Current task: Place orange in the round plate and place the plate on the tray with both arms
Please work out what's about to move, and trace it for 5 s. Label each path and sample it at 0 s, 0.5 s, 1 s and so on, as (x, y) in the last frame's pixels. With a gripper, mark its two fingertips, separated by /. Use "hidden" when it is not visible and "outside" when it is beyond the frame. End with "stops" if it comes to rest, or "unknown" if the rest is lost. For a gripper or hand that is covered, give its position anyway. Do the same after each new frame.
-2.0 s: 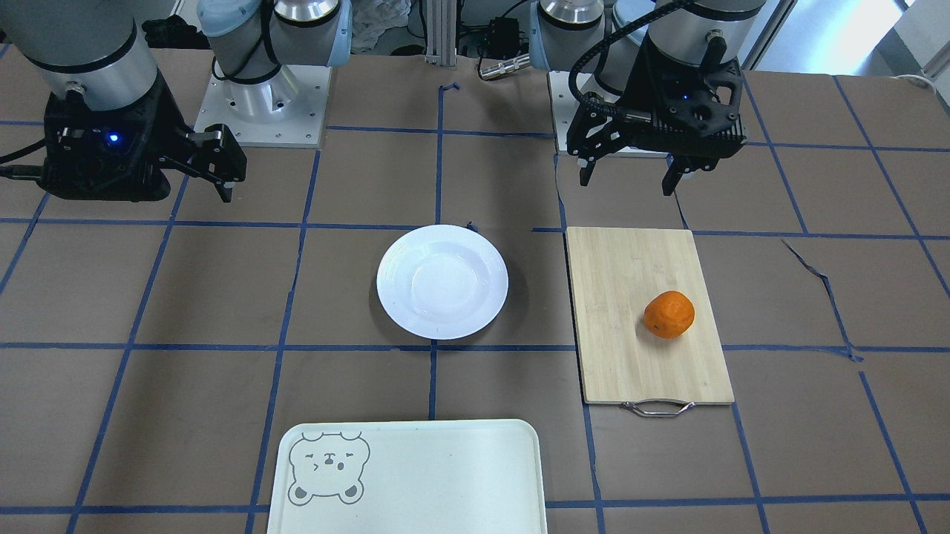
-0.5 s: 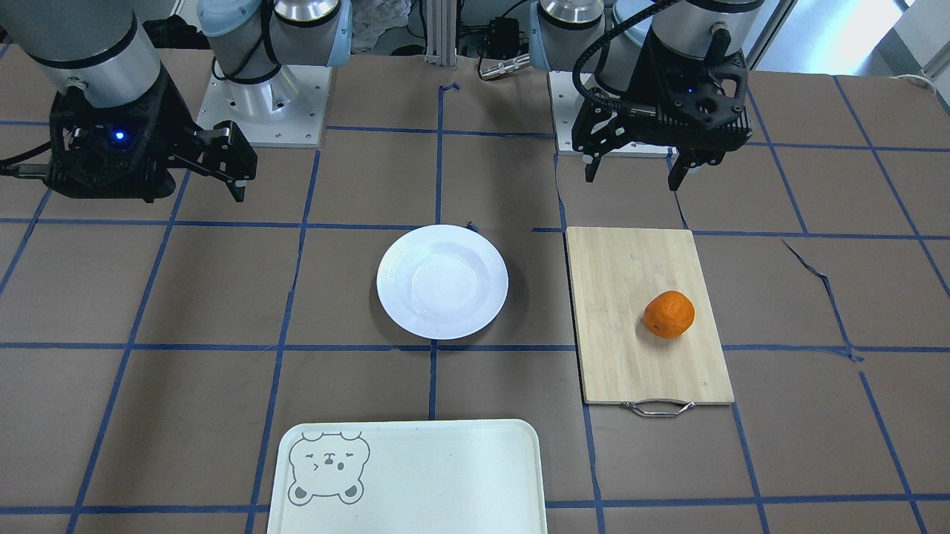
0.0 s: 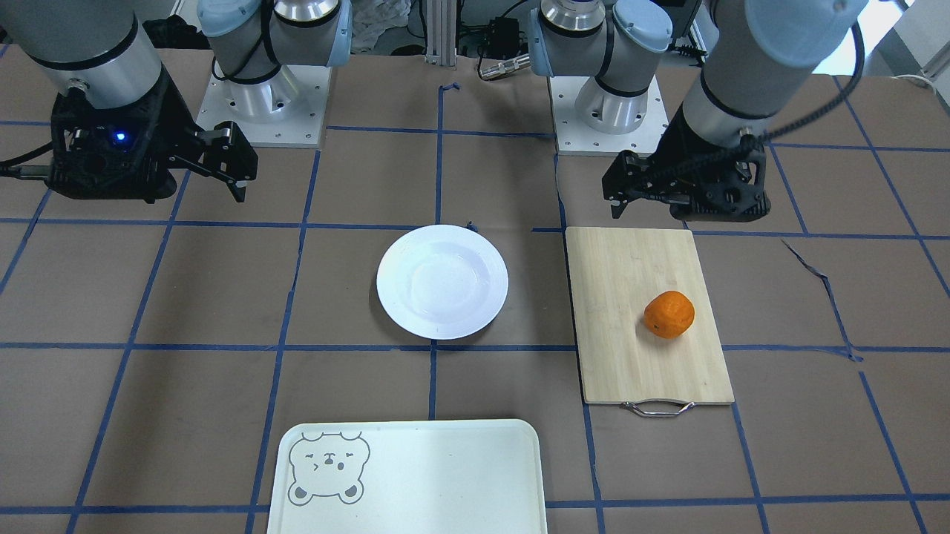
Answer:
orange: (668, 313) (668, 313) (668, 313) (668, 313) (634, 314) (599, 314) (524, 290) (457, 267) stops
robot's left gripper: (683, 212)/(617, 210) (698, 264)/(641, 257) (705, 301)/(653, 282) (698, 313)/(650, 292) (685, 319)/(647, 302) (607, 311)/(570, 292) (507, 270)/(471, 255) (479, 260)/(442, 247) (517, 269)/(463, 256) (579, 258)/(515, 248) (613, 214)/(541, 203)
robot's right gripper: (239, 196)/(158, 197) (239, 196)/(157, 198) (239, 196)/(157, 197) (240, 198)/(158, 199) (243, 200)/(162, 201) (241, 193)/(161, 194) (240, 193)/(158, 194) (242, 195)/(160, 196) (243, 198)/(162, 200) (267, 221)/(191, 225) (341, 278)/(280, 290)

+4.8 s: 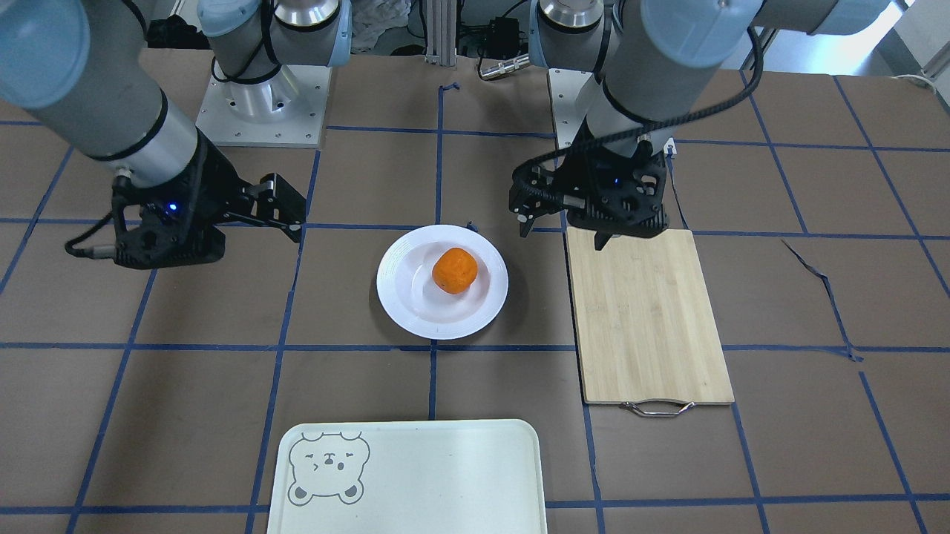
orange: (456, 270) (456, 270) (456, 270) (456, 270) (456, 270) (456, 272) (457, 276) (457, 288) (454, 333) (451, 379) (422, 457)
white round plate: (442, 282) (442, 282) (442, 282) (442, 282) (442, 282) (443, 283) (445, 287) (447, 297) (445, 333) (443, 371) (426, 443)
robot's left gripper: (597, 234)/(529, 222) (648, 197)/(573, 192) (690, 187)/(615, 187) (688, 181)/(614, 181) (684, 180)/(610, 179) stops
robot's right gripper: (306, 244)/(238, 253) (368, 295)/(315, 309) (387, 295)/(341, 310) (396, 302)/(355, 315) (415, 295)/(380, 307) (423, 292)/(394, 303) (420, 298)/(399, 306) (412, 307)/(408, 308) (409, 326)/(405, 328) (397, 384)/(393, 385) (373, 474)/(369, 475)

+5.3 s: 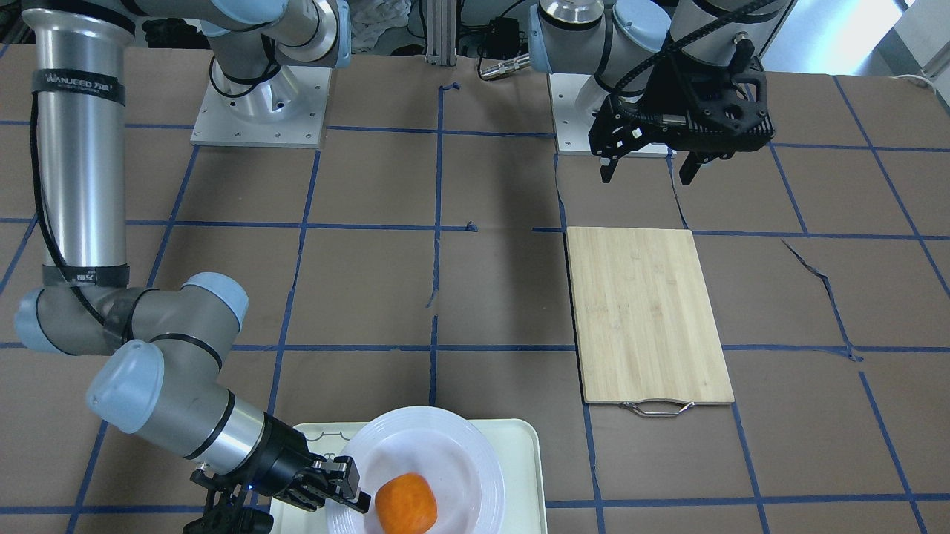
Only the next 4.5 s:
orange: (405, 504) (414, 504) (422, 504) stops
robot's right gripper: (368, 505)/(364, 506) (371, 516)/(367, 517) (377, 513)/(373, 513) (375, 515)/(352, 518) (338, 479)/(281, 480) (279, 361)/(210, 355) (248, 272)/(174, 264) (243, 236)/(168, 227) (250, 209)/(174, 203) (245, 189)/(168, 183)

